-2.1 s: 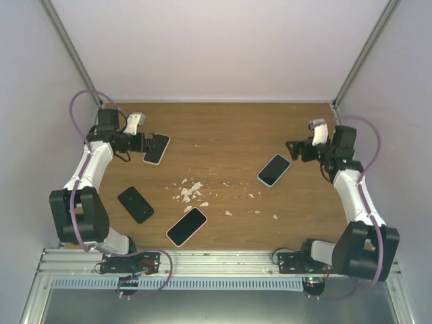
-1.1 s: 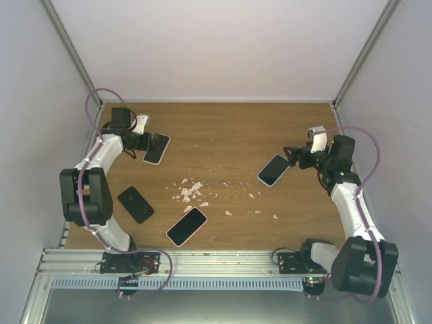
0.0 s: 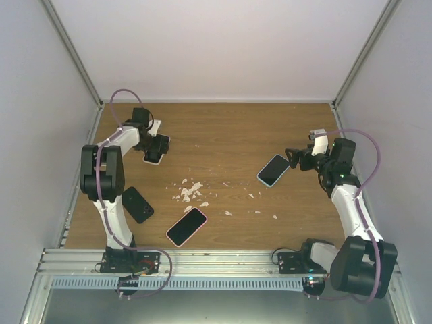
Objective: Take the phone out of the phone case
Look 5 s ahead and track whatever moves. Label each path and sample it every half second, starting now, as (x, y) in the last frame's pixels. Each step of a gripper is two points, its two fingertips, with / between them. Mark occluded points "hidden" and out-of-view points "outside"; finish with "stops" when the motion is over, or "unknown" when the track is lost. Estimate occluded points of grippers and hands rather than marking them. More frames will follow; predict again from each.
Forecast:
black phone: (157, 149) (158, 149) (160, 149) (189, 158) (216, 179) (220, 190) (221, 191) (221, 191) (222, 190) (223, 189) (224, 185)
pale pinkish-white phone case: (157, 149) (158, 149) (160, 149) (189, 158) (216, 179) (220, 190) (221, 191) (221, 191) (222, 190) (223, 189) (224, 185)
robot's left gripper: (148, 146)/(168, 149) (148, 147)/(168, 149) (154, 146)/(170, 149) (186, 151)/(198, 161) (217, 172)/(222, 188) (222, 180)/(223, 201) (212, 174)/(215, 198) (205, 173)/(209, 197) (202, 175)/(206, 199) (199, 169)/(205, 192) (200, 156)/(210, 176)
robot's right gripper: (286, 150)/(308, 147) (286, 151)/(308, 147) (286, 151)/(308, 147) (286, 151)/(308, 147) (284, 152)/(304, 145) (280, 156)/(299, 148) (257, 153)/(274, 139) (241, 164)/(255, 148) (236, 169)/(248, 151) (238, 177)/(249, 159) (237, 187)/(247, 168)

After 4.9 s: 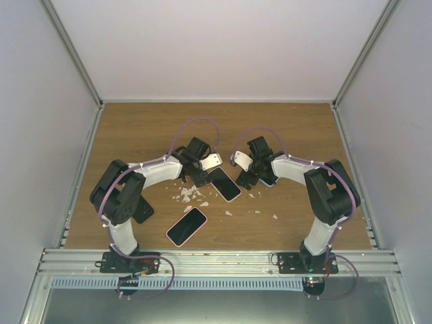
black phone: (225, 184) (223, 186) (222, 187) (224, 186) (230, 182) (222, 182) (221, 182) (221, 183) (216, 182) (217, 145) (225, 121)
pale pinkish-white phone case: (225, 184) (223, 186) (222, 187) (224, 186) (230, 182) (222, 182) (221, 182) (221, 183) (216, 182) (217, 145) (225, 121)
robot's left gripper: (198, 159)/(208, 179) (204, 155)/(216, 173) (203, 153)/(220, 167) (215, 178)/(230, 198) (220, 180)/(232, 201) (206, 179)/(221, 197) (206, 178)/(222, 194) (210, 178)/(224, 192) (204, 177)/(218, 189) (202, 149)/(219, 158) (210, 126)/(230, 133)
robot's right gripper: (238, 184)/(248, 165) (231, 198)/(239, 178) (236, 185)/(248, 167) (245, 172)/(260, 154) (248, 167)/(263, 151) (250, 149)/(266, 133) (247, 146)/(263, 130) (246, 141)/(262, 128) (246, 130)/(262, 121) (242, 129)/(256, 126) (237, 131)/(247, 131)

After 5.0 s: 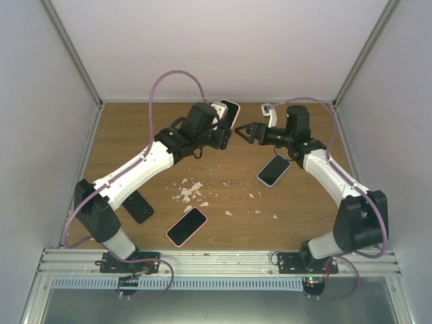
black phone: (225, 119) (231, 122) (236, 121) (241, 121) (243, 126) (247, 128) (247, 130) (247, 131) (248, 129) stops
pale pinkish-white phone case: (225, 119) (231, 122) (236, 121) (241, 121) (243, 126) (247, 128) (247, 130) (247, 131) (248, 129) stops
robot's left gripper: (211, 125)/(231, 133) (216, 127)/(235, 135) (220, 126)/(239, 135) (222, 124)/(245, 137) (211, 123)/(223, 145) (206, 140)/(212, 156) (218, 139)/(224, 156) (219, 136)/(228, 151) (219, 135)/(228, 150) (220, 134)/(228, 149) (217, 132)/(225, 146)
robot's right gripper: (236, 130)/(246, 131) (232, 127)/(238, 128) (233, 125)/(234, 126) (241, 124)/(242, 124) (246, 126)/(246, 125) (251, 130)/(251, 128) (250, 132)/(249, 131) (250, 132)/(250, 130) (251, 130)/(250, 129) (252, 130)/(251, 129) (254, 130)/(254, 129)

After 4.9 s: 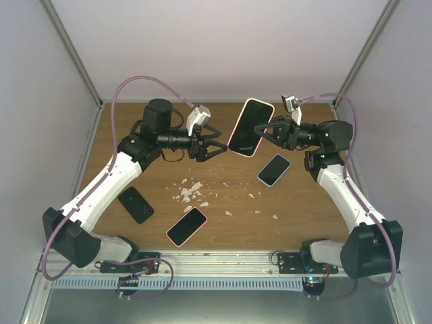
black phone: (250, 128) (251, 135) (250, 132) (250, 132) (252, 130) (253, 130) (248, 135) (242, 139) (236, 143) (232, 147) (230, 150)
pale pinkish-white phone case: (250, 128) (251, 135) (250, 132) (250, 132) (252, 130) (253, 130) (248, 135) (242, 139) (236, 143) (232, 147) (230, 150)
robot's left gripper: (219, 133)/(226, 147) (214, 135)/(223, 147) (221, 141)/(225, 155) (224, 141)/(227, 155) (223, 138)/(228, 150) (222, 137)/(228, 148) (220, 141)/(227, 150) (221, 140)/(227, 150) (221, 140)/(226, 149) (225, 145)/(226, 153) (225, 156)/(225, 158)
robot's right gripper: (254, 129)/(253, 128) (255, 136)/(254, 135) (255, 132)/(254, 131) (254, 132)/(253, 131) (256, 131)/(255, 130) (256, 132)/(255, 131) (251, 136)/(250, 134) (243, 143)/(242, 141) (237, 144)/(236, 142) (235, 153)/(234, 151) (233, 154)/(232, 153)

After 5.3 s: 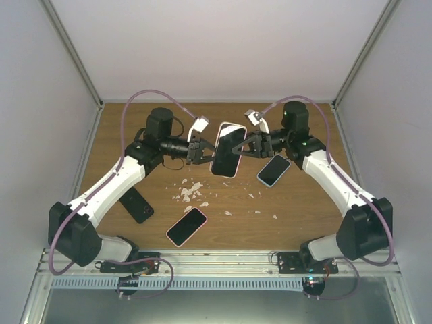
black phone: (228, 150) (215, 137) (203, 132) (199, 133) (199, 134) (199, 133) (199, 133) (200, 133) (204, 131) (214, 125) (226, 133)
pale pinkish-white phone case: (228, 150) (215, 137) (203, 133) (199, 134) (199, 134) (199, 134) (199, 134) (199, 135) (200, 137) (198, 139) (198, 140)
robot's left gripper: (223, 154)/(223, 155) (210, 142)/(210, 142) (199, 139)/(200, 138) (196, 139)/(196, 137) (196, 138)/(196, 137) (196, 139)/(196, 137) (198, 137)/(198, 136) (198, 137)/(199, 136) (199, 142)/(199, 140) (196, 146)/(197, 145) (197, 148)/(198, 147)
robot's right gripper: (232, 151)/(231, 151) (244, 127)/(243, 121) (226, 129)/(237, 113) (203, 141)/(214, 121) (194, 146)/(202, 127) (198, 144)/(203, 130) (200, 141)/(202, 134) (202, 136)/(203, 134) (206, 131)/(207, 129) (214, 123)/(215, 121) (228, 138)/(228, 137)

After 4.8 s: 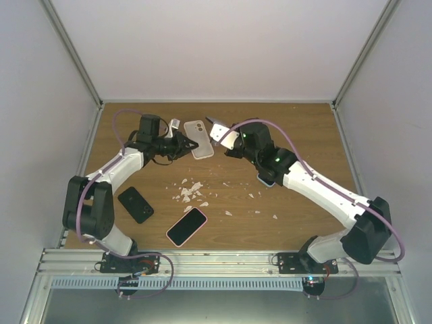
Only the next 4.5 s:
black phone: (223, 129) (231, 140) (233, 138) (234, 138) (234, 139) (232, 136) (221, 128) (213, 128) (208, 132) (207, 131)
pale pinkish-white phone case: (198, 140) (197, 142) (202, 137) (206, 148) stops
robot's left gripper: (196, 147)/(197, 145) (195, 148)/(196, 147) (199, 144)/(201, 143) (202, 154)/(204, 153) (194, 154)/(204, 150) (189, 139)/(202, 133) (195, 132)/(201, 123) (197, 135)/(201, 126) (199, 134)/(201, 128) (201, 132)/(201, 131)
robot's right gripper: (224, 130)/(225, 128) (231, 143)/(231, 141) (231, 141)/(232, 139) (232, 141)/(233, 140) (232, 142)/(233, 140) (230, 139)/(231, 137) (218, 134)/(219, 132) (210, 138)/(210, 136) (207, 143)/(207, 142) (205, 144)/(205, 143)

